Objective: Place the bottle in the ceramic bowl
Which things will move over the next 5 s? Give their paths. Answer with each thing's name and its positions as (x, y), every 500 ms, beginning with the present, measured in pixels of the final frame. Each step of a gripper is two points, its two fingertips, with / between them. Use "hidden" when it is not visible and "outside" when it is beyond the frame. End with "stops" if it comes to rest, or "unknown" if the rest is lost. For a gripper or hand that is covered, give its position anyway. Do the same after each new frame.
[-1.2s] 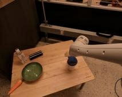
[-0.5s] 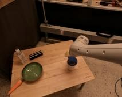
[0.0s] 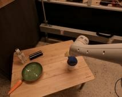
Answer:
clear plastic bottle: (21, 56) (21, 56) (21, 56) (21, 56) (21, 56) (21, 56) (21, 56) (21, 56) (22, 56) (25, 54) (27, 53)
robot's right gripper: (66, 54)/(79, 53) (66, 54)/(79, 53) (61, 52)/(73, 49) (47, 51)/(58, 44) (32, 55)/(42, 45) (23, 56)/(32, 44) (17, 55)/(25, 43) (11, 56)/(20, 44) (9, 56)/(17, 45) (15, 52)/(19, 48) (20, 49)/(21, 48)

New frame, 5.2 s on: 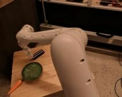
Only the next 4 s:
clear plastic bottle: (28, 52) (34, 47) (41, 53) (44, 62) (41, 66) (38, 68) (37, 68) (38, 70) (36, 70)
robot's right gripper: (21, 45)/(22, 45) (29, 37)/(29, 37) (36, 43)/(36, 43) (37, 53)/(38, 52) (34, 56)/(35, 55) (30, 59)/(31, 59) (29, 58)/(29, 58) (26, 63)/(31, 57) (24, 65)/(33, 55)

